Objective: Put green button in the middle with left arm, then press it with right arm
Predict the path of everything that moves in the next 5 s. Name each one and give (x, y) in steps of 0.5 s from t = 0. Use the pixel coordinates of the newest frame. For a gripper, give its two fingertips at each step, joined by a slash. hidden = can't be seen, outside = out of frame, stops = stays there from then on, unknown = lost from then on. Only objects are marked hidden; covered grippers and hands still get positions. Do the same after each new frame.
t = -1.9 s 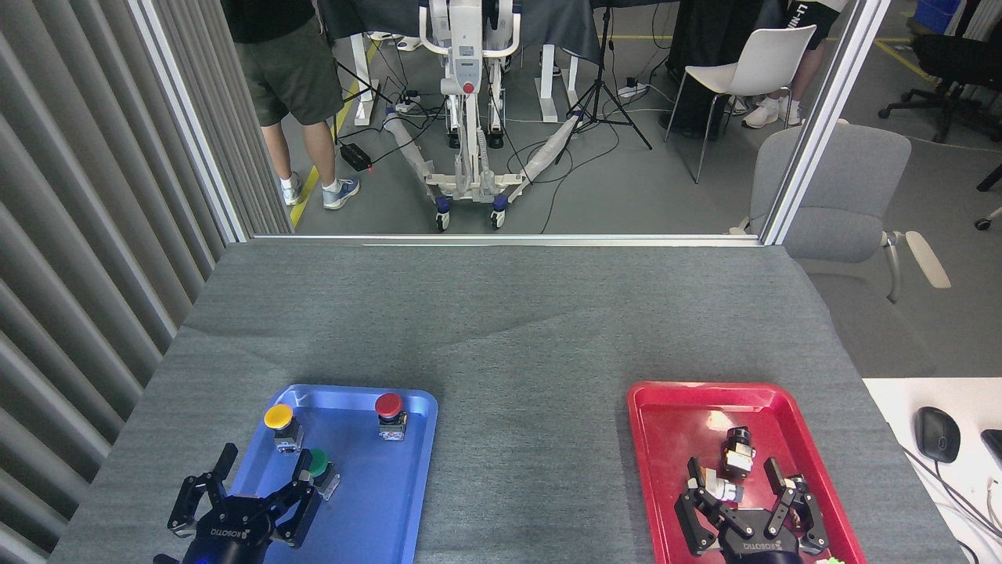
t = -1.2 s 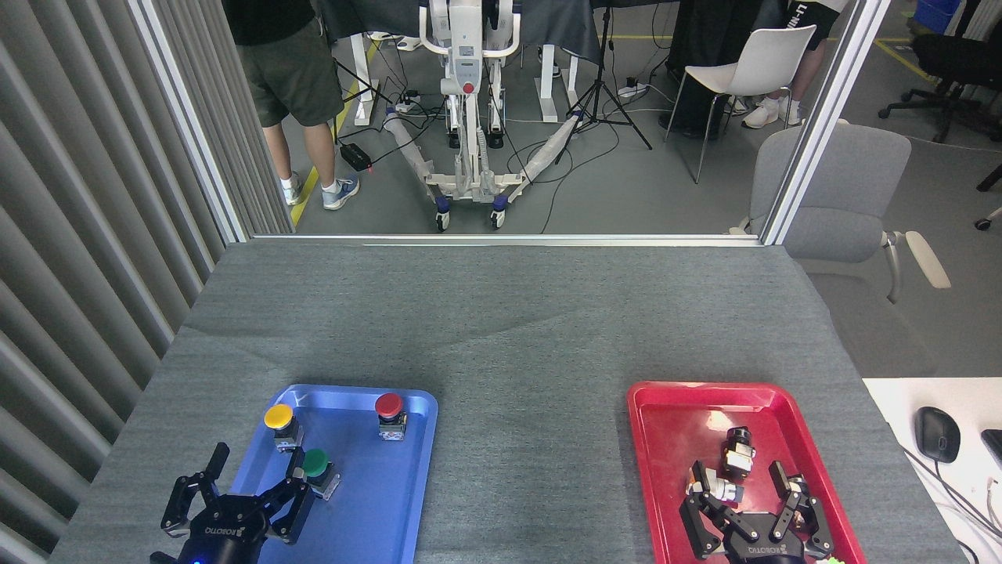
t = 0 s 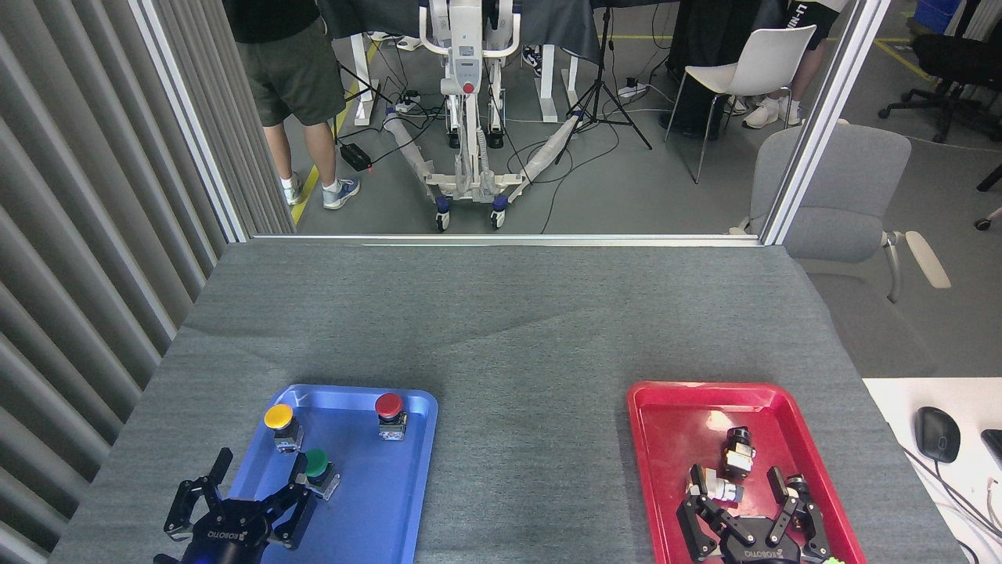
green push button: (319, 473) (319, 473) (319, 473) (319, 473) (319, 473) (319, 473) (323, 468) (431, 439) (518, 438) (533, 461) (535, 472)
robot's left gripper: (227, 445)/(297, 448) (228, 449)/(297, 453) (228, 451)/(297, 455) (231, 451)/(300, 455) (260, 476)/(320, 487) (284, 469)/(338, 485) (324, 460)/(324, 460) (412, 398)/(412, 398) (543, 433)/(546, 436) (515, 432)/(562, 467) (488, 421)/(541, 455)

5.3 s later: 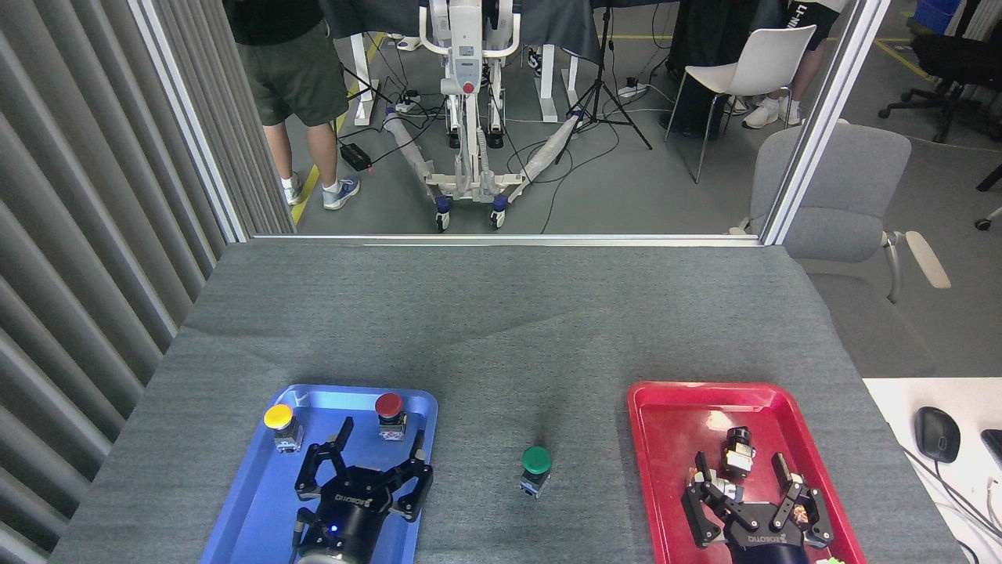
robot's left gripper: (349, 415)/(414, 425) (286, 444)/(352, 445) (285, 445)/(351, 445) (285, 445)/(350, 445) (283, 445)/(349, 445) (278, 445)/(344, 444) (278, 445)/(344, 444) (277, 436)/(344, 435) (276, 429)/(343, 429) stops
robot's right gripper: (773, 453)/(702, 453) (771, 453)/(700, 453) (772, 453)/(701, 453) (770, 453)/(699, 453) (767, 454)/(696, 453) (767, 454)/(696, 454) (767, 454)/(696, 454) (768, 453)/(697, 452) (767, 453)/(696, 453) (671, 434)/(665, 434) (553, 425)/(553, 425)

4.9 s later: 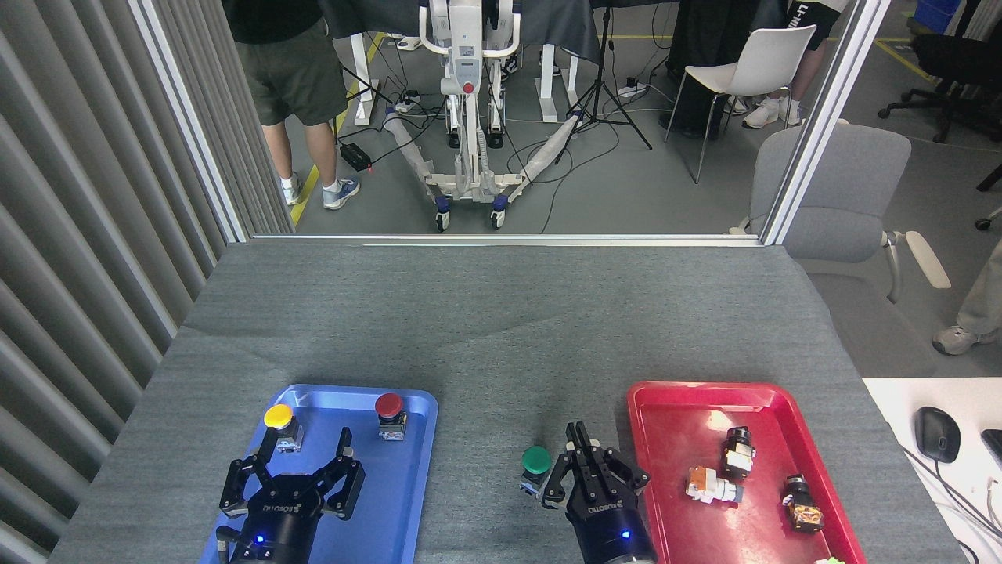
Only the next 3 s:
robot's right gripper: (572, 425)/(572, 425) (527, 440)/(527, 440) (532, 451)/(532, 451) (558, 431)/(527, 435) (690, 442)/(621, 444) (784, 461)/(709, 456) (804, 462)/(727, 455)

